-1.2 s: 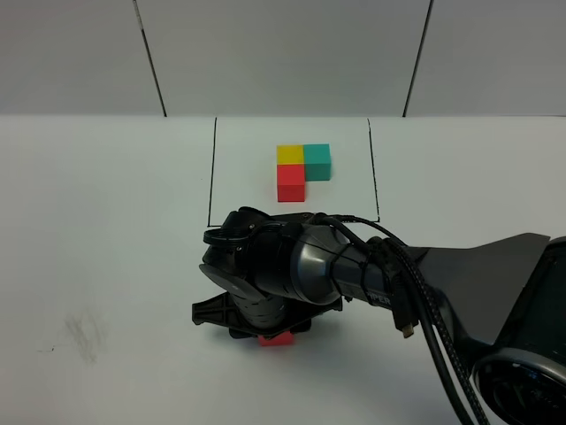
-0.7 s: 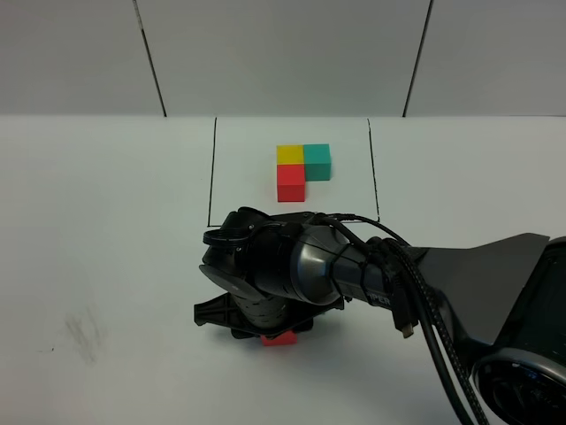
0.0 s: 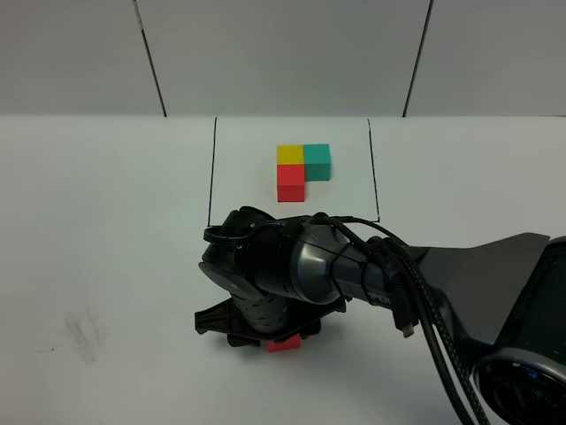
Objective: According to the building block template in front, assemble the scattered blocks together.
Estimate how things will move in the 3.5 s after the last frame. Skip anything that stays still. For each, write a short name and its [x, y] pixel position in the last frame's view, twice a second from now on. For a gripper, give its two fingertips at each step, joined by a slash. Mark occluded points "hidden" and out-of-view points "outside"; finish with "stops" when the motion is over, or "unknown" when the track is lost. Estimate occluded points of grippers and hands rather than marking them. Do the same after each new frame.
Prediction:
black robot gripper: [256, 340]/[306, 331] [251, 326]/[349, 307] [311, 260]/[290, 225] outside outside outside outside outside

